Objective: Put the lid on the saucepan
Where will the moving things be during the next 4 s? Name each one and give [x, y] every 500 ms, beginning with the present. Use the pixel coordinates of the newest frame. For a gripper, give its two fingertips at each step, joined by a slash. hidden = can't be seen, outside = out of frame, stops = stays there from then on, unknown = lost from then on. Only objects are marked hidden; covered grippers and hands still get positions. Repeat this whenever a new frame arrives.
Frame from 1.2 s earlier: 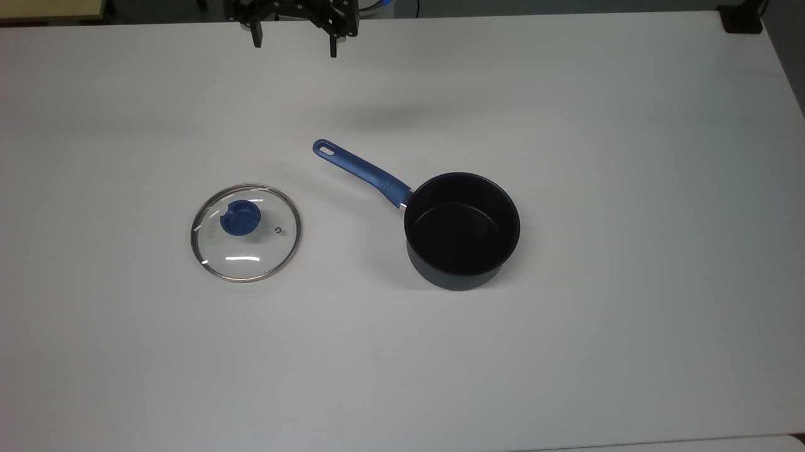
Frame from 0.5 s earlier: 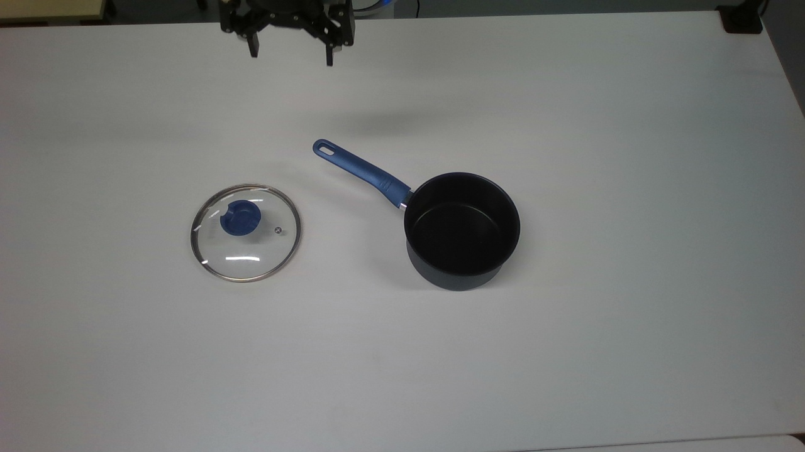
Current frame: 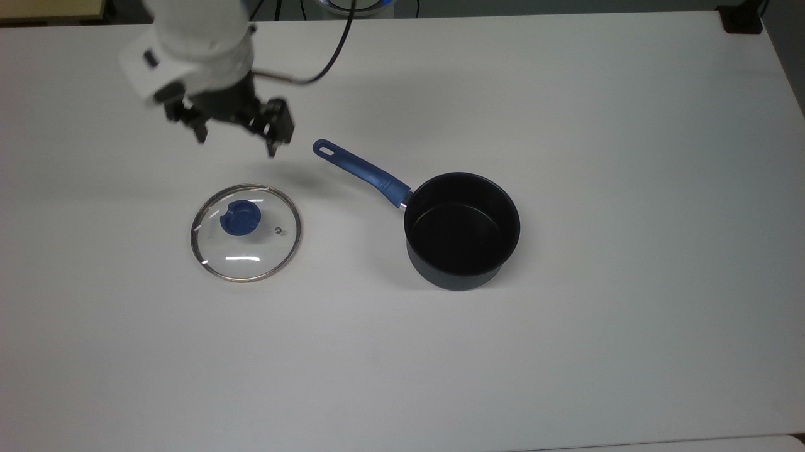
glass lid with blue knob: [245, 232] [245, 232] [245, 232] [245, 227] [256, 212] [320, 200] [418, 209] [466, 224] [472, 226]
gripper: [206, 139]/[270, 151] [204, 206]/[258, 224] [216, 218]/[263, 235] [225, 221]/[258, 233] [221, 191]/[255, 205] [291, 187]/[330, 199] [414, 192]/[455, 202] [449, 211]/[488, 220] [453, 213]/[495, 223]

